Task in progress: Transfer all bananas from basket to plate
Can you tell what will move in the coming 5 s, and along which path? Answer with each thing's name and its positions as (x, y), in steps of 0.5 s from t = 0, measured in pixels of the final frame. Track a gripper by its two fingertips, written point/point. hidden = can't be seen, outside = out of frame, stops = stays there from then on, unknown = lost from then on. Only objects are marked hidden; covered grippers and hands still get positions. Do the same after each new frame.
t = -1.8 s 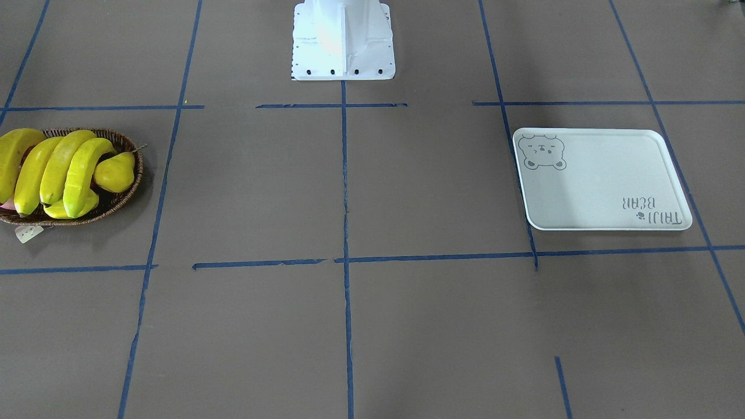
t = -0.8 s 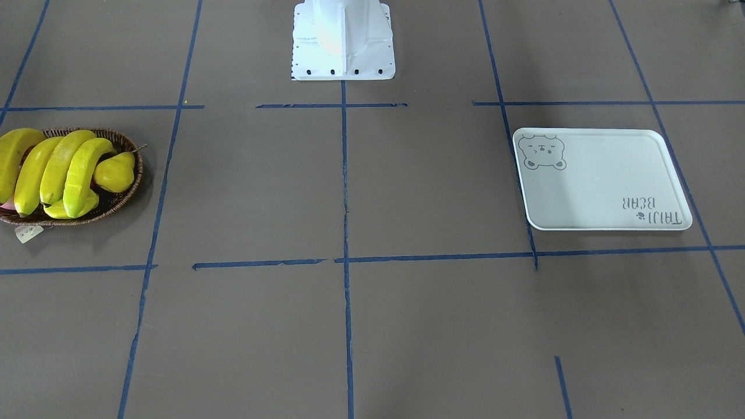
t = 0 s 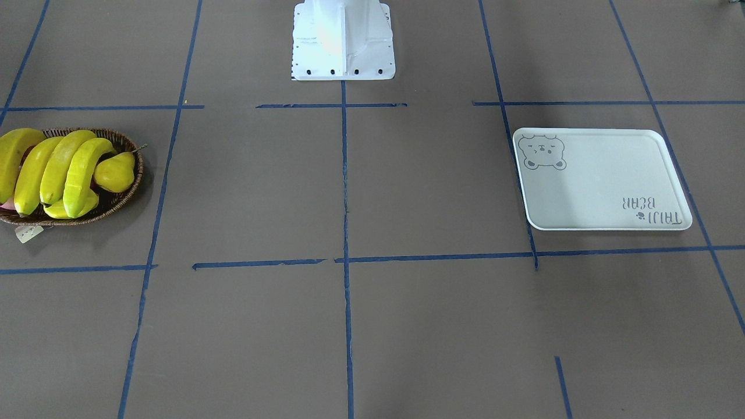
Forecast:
slim yellow banana: (9, 161) (9, 161) (9, 161) (9, 161) (9, 161) (9, 161) (9, 161) (8, 157) (6, 149) (4, 141) (3, 130)
robot's right gripper: outside outside outside outside outside (1, 132)/outside (15, 135)/outside (27, 136)/outside (29, 139)/outside (13, 142)/outside outside

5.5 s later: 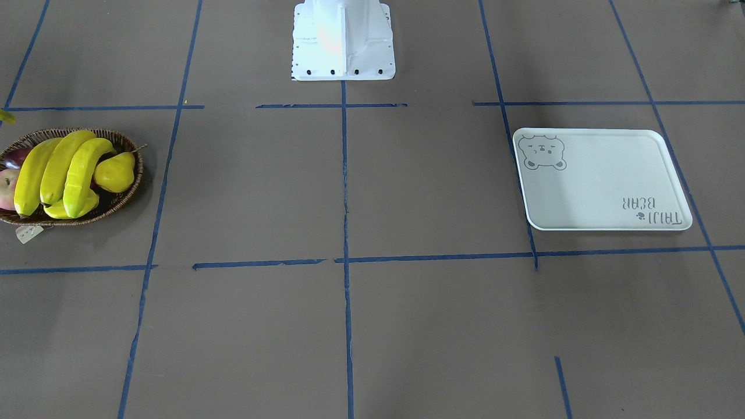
slim yellow banana: (2, 118) (108, 122) (213, 127) (280, 124) (302, 114) (325, 103) (339, 97) (341, 98) (342, 99) (374, 115) (478, 133)
robot's left gripper: outside outside/(744, 143) (666, 177)/(633, 178) (524, 167)/(496, 166) (434, 134)/(405, 130) (372, 118)/(340, 111) (355, 110)/(323, 102) (349, 106)/(319, 99) (340, 109)/(328, 106) (358, 122)/(346, 119) (481, 168)/(471, 168)
robot's right gripper: outside (77, 123)/(57, 128) (227, 117)/(208, 121) (320, 90)/(303, 97) (344, 77)/(328, 85) (349, 72)/(333, 80) (351, 69)/(336, 78) (352, 69)/(336, 78) (354, 66)/(335, 77) (357, 53)/(320, 76) (334, 66)/(296, 87)

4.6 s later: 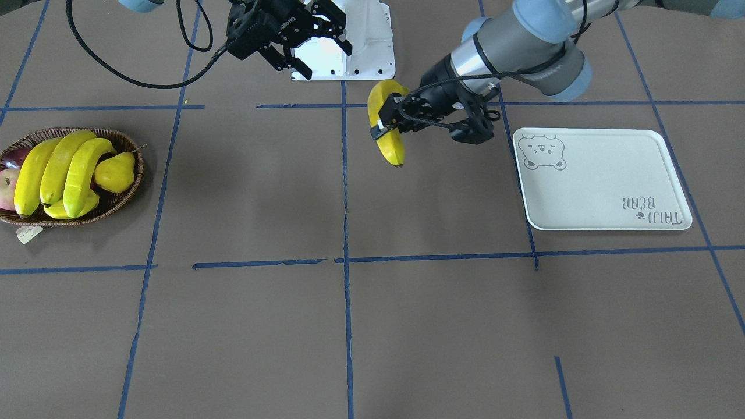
slim yellow banana: (385, 121) (518, 138) (616, 152) (637, 160) (636, 164) stops
robot's left gripper: (384, 137)/(374, 136) (530, 170)/(520, 171) (622, 164)/(612, 167) (640, 175)/(630, 178) (644, 177)/(632, 181) (664, 173)/(637, 179) (676, 162)/(648, 167) (672, 155)/(643, 159) (668, 154)/(639, 158) stops
robot's right gripper: (352, 55)/(314, 77) (325, 73)/(287, 93) (307, 88)/(269, 105) (305, 91)/(268, 107) (305, 92)/(267, 108) (299, 95)/(261, 111) (227, 112)/(187, 123) (143, 118)/(100, 126) (96, 115)/(49, 120) (90, 127)/(43, 131) (89, 130)/(46, 133)

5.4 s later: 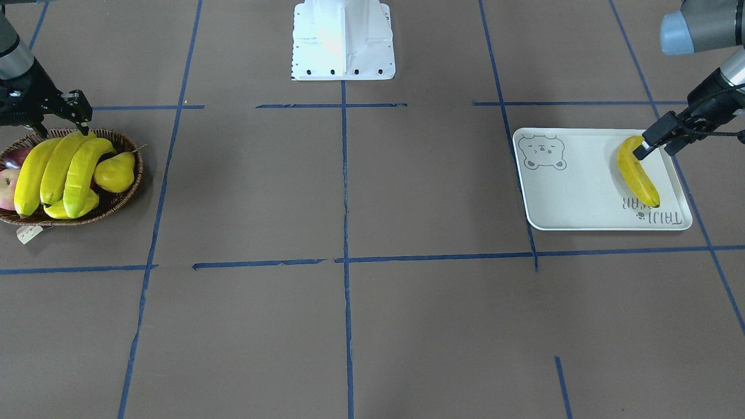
thick yellow banana: (59, 163) (58, 163) (57, 164) (51, 163) (42, 159) (32, 156) (32, 131) (134, 121) (261, 115) (309, 106) (327, 101)
robot's left gripper: (665, 154)/(636, 157) (666, 154)/(636, 158) (666, 154)/(636, 158) (666, 154)/(637, 158) (666, 154)/(637, 158) (666, 153)/(637, 157) (665, 153)/(636, 157) (621, 164)/(593, 167) (493, 149)/(465, 150) (400, 115)/(366, 109) (358, 108)/(322, 99)
robot's right gripper: (87, 133)/(48, 136) (86, 136)/(48, 138) (83, 138)/(49, 139) (81, 140)/(49, 141) (68, 142)/(50, 143) (51, 136)/(33, 137) (41, 103)/(25, 106) (151, 110)/(136, 115) (281, 90)/(266, 97) (322, 76)/(307, 83) (336, 67)/(322, 75)

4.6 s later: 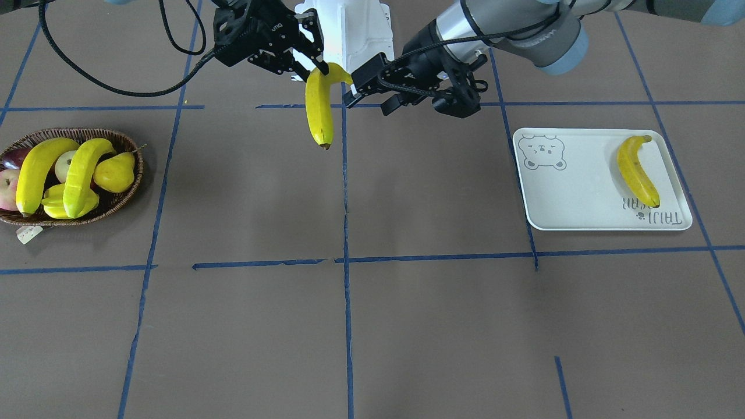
thick yellow banana: (319, 104) (330, 100) (333, 98) (343, 102) (363, 113) (426, 131) (501, 152) (576, 173) (606, 180) (614, 181) (620, 182)
robot's left gripper: (381, 111)/(347, 104) (353, 109)/(316, 99) (337, 108)/(308, 100) (330, 109)/(317, 106) (348, 123)/(336, 121) (448, 160)/(435, 161) (563, 173)/(551, 177) (592, 191)/(580, 195) (621, 195)/(609, 199) (637, 189)/(605, 199) (630, 185)/(595, 193)
robot's right gripper: (328, 73)/(314, 81) (338, 65)/(324, 73) (341, 61)/(327, 70) (343, 59)/(324, 70) (347, 47)/(307, 71) (327, 58)/(287, 81) (311, 70)/(271, 90) (308, 72)/(267, 91) (308, 71)/(266, 91) (304, 71)/(263, 91) (249, 89)/(209, 102)

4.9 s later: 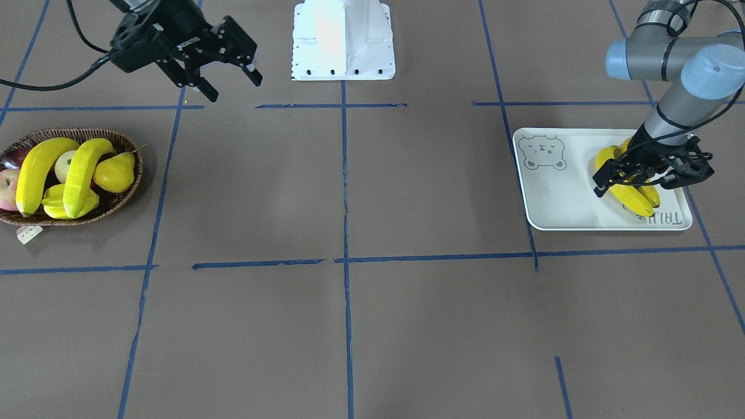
greenish-yellow banana: (82, 173) (82, 173) (82, 173) (82, 173) (81, 173) (81, 168) (80, 163) (79, 159) (182, 142) (263, 121) (320, 107)
robot's left gripper: (633, 186)/(598, 194) (610, 176)/(577, 183) (580, 167)/(549, 175) (566, 166)/(536, 173) (565, 165)/(535, 173) (565, 165)/(535, 172) (565, 165)/(535, 172) (557, 165)/(526, 171) (485, 153)/(453, 156) (421, 127)/(390, 123) (380, 109)/(347, 98)
robot's right gripper: (263, 84)/(222, 99) (172, 114)/(132, 117) (123, 139)/(82, 132) (112, 155)/(71, 145) (110, 158)/(71, 148) (105, 160)/(77, 153) (81, 153)/(65, 149) (93, 139)/(78, 139) (237, 118)/(221, 124) (303, 91)/(287, 99) (332, 82)/(316, 91)

